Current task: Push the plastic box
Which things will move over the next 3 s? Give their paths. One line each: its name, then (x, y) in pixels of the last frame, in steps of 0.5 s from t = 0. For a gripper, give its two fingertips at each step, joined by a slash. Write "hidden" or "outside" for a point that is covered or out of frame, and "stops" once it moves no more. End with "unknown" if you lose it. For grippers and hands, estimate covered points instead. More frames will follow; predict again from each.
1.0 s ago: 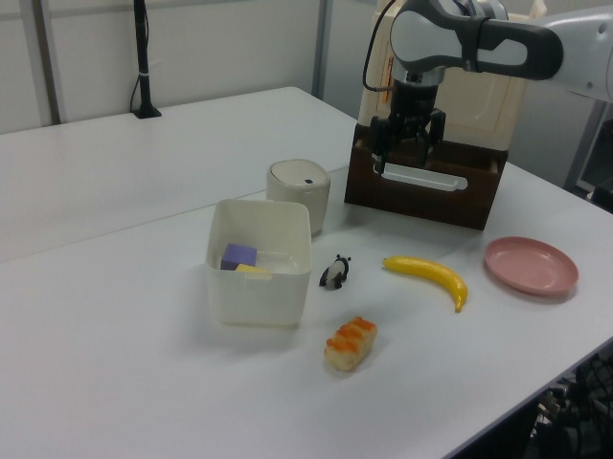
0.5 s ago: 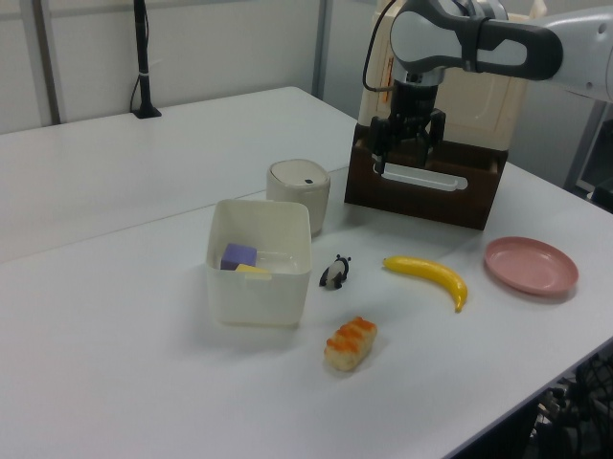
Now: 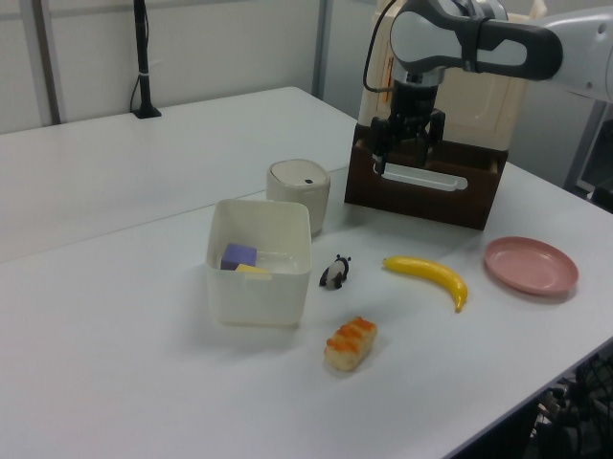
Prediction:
white plastic box: (260, 262) (260, 262) (260, 262) (260, 262) (259, 262) (247, 260) (226, 261)
purple block: (239, 260) (239, 260) (239, 260) (239, 260) (238, 260) (228, 258) (209, 259)
yellow block: (251, 279) (251, 279) (251, 279) (251, 279) (250, 279) (240, 277) (219, 278)
gripper: (420, 165)/(382, 173) (411, 171)/(391, 179) (406, 182)/(398, 197) (360, 213)/(361, 236) (333, 226)/(335, 252) (306, 233)/(307, 262) (289, 236)/(287, 266)

